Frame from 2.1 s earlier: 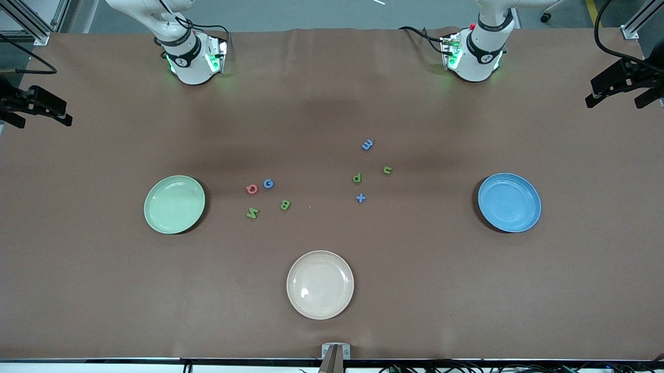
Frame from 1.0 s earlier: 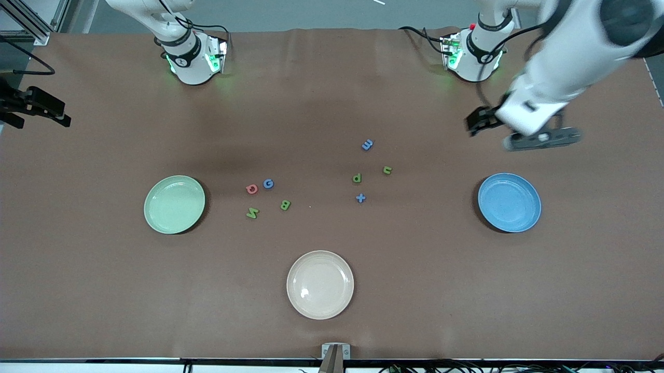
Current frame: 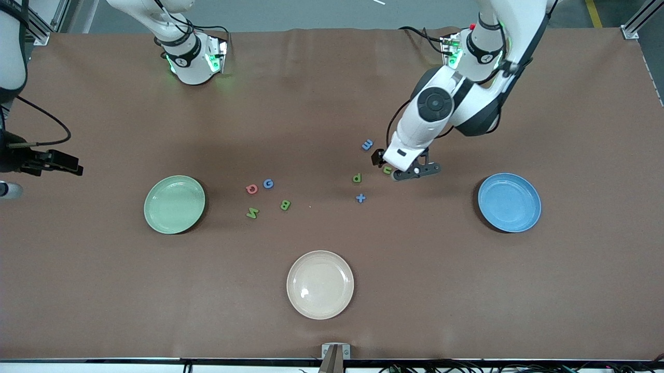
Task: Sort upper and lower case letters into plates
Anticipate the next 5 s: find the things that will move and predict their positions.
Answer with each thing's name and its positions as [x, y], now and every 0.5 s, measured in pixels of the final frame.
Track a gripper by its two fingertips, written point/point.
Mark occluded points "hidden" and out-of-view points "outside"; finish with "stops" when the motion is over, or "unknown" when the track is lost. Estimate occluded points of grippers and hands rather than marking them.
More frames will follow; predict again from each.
green letter N: [252, 213] [252, 213] [252, 213] [252, 213] [252, 213] [252, 213] [252, 213] [252, 213] [245, 216] hidden [159, 214]
robot's left gripper: [379, 166]/[407, 160] [372, 169]/[398, 164] [374, 166]/[399, 162] [374, 167]/[398, 164] [376, 173]/[398, 171] [378, 175]/[394, 173] [378, 174]/[393, 173] [378, 173]/[390, 171] [379, 173]/[387, 172] [382, 174]/[390, 173] [411, 183]/[420, 181]
robot's right gripper: [43, 173]/[81, 172] [92, 194]/[125, 196] [173, 208]/[203, 215] [213, 217]/[241, 223] [223, 211]/[249, 216] [237, 209]/[263, 214] [245, 209]/[266, 213] [249, 212]/[260, 214] [245, 213]/[255, 215] [194, 217]/[205, 218] [156, 213]/[166, 212]

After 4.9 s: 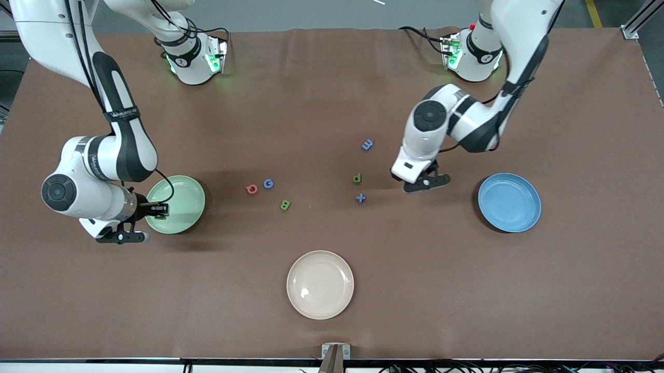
green letter N: [159, 216] [161, 203] [169, 196] [177, 192] [179, 191] [179, 191] hidden hidden hidden hidden [179, 191]
robot's left gripper: [406, 182]/[414, 180] [452, 189]/[461, 188] [485, 191]/[494, 190] [502, 194]/[511, 194] [511, 200]/[519, 200] [515, 204]/[524, 205] [509, 207]/[527, 209] [461, 204]/[490, 204] [392, 197]/[418, 189] [359, 209]/[383, 195] [345, 207]/[367, 195]
robot's right gripper: [157, 214]/[168, 213] [159, 203]/[169, 202] [166, 198]/[176, 197] [172, 193]/[181, 192] [174, 189]/[184, 188] [166, 190]/[186, 188] [176, 195]/[202, 196] [226, 197]/[252, 202] [228, 198]/[252, 208] [219, 197]/[240, 210] [241, 184]/[258, 200]

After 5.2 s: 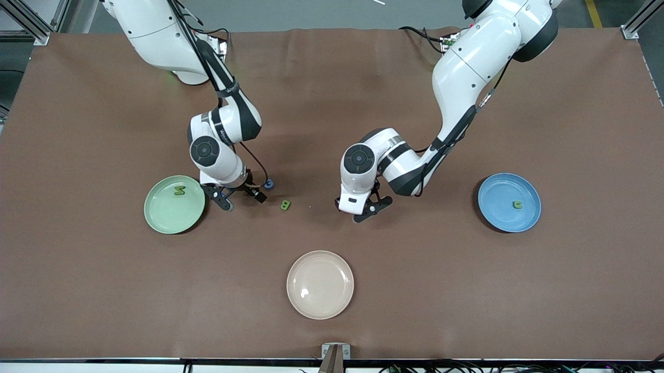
red letter Q: [252, 189] [252, 189] [252, 189] [252, 189] [252, 189] hidden hidden [187, 202] [191, 200] hidden hidden
robot's left gripper: [346, 207]/[367, 195] [350, 206]/[366, 196] [351, 205]/[366, 196] [352, 204]/[363, 197] [354, 202]/[360, 198] [364, 202]/[371, 198] [411, 197]/[419, 194] [464, 193]/[472, 191] [493, 196]/[502, 195] [507, 194]/[515, 195] [510, 195]/[518, 196]
robot's right gripper: [245, 181]/[263, 198] [247, 182]/[263, 197] [243, 185]/[258, 198] [245, 186]/[257, 196] [249, 188]/[256, 194] [246, 189]/[254, 195] [216, 201]/[225, 207] [180, 202]/[190, 207] [185, 198]/[195, 203] [187, 196]/[196, 201] [175, 192]/[199, 202]

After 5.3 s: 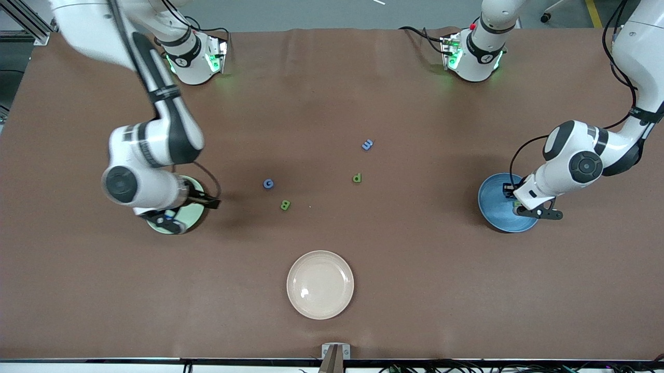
blue letter G: [269, 183] hidden hidden hidden hidden [269, 183] [267, 186] [264, 188] [248, 192] [192, 196] [167, 195]
robot's left gripper: [508, 195]/[517, 196] [490, 193]/[519, 197] [429, 183]/[458, 181] [377, 179]/[405, 174] [351, 185]/[377, 180] [345, 182]/[368, 177] [347, 182]/[362, 179] [347, 181]/[361, 178] stops
robot's right gripper: [191, 189]/[216, 201] [255, 183]/[280, 194] [257, 187]/[284, 192] [253, 184]/[278, 187] [251, 183]/[276, 185] [256, 181]/[277, 183] [263, 181]/[276, 182] [264, 183]/[273, 183] [254, 188]/[263, 189] [187, 198]/[197, 197] [164, 192]/[173, 190]

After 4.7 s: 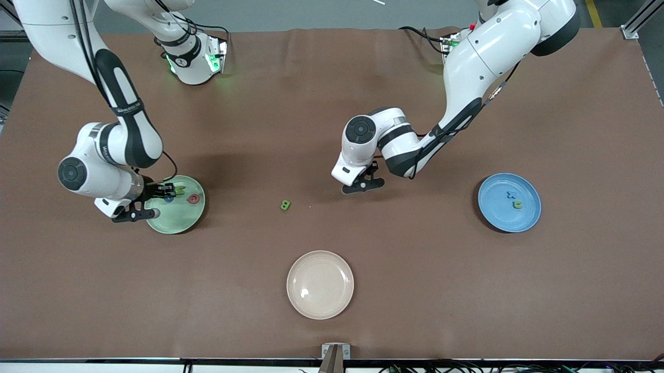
robot's left gripper: [350, 179]/[359, 178] [351, 179]/[355, 178] [351, 179]/[356, 178] [347, 183]/[365, 178] [348, 182]/[367, 177] [352, 180]/[370, 176] [357, 179]/[364, 178] [361, 183]/[369, 182] [412, 193]/[420, 191] [482, 193]/[490, 193] [506, 203]/[514, 203]
robot's right gripper: [165, 196]/[175, 194] [162, 192]/[171, 191] [159, 196]/[168, 195] [158, 198]/[168, 196] [150, 196]/[175, 193] [198, 195]/[225, 198] [251, 190]/[277, 201] [275, 198]/[298, 210] [277, 202]/[297, 212] [279, 205]/[296, 213] [282, 204]/[296, 210]

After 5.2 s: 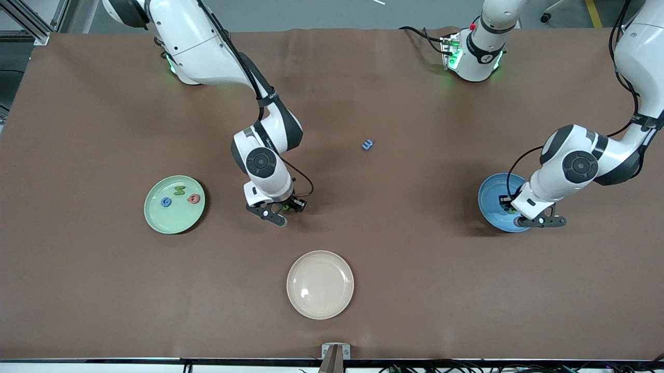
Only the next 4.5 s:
green letter B: [285, 205] [285, 205] hidden hidden hidden hidden hidden [184, 209] stops
robot's left gripper: [507, 208]/[515, 208] [500, 213]/[510, 213] [471, 202]/[498, 201] [395, 174]/[421, 164] [363, 164]/[384, 150] [357, 160]/[377, 145] [358, 152]/[378, 139] [359, 150]/[375, 138] [358, 149]/[370, 140] [359, 148]/[368, 142]
robot's right gripper: [284, 203]/[298, 209] [284, 203]/[297, 209] [284, 205]/[292, 209] [277, 205]/[284, 208] [215, 209]/[223, 210] [172, 213]/[180, 213] [176, 211]/[183, 211] [167, 207]/[188, 207] [144, 200]/[173, 200] [96, 191]/[130, 191]

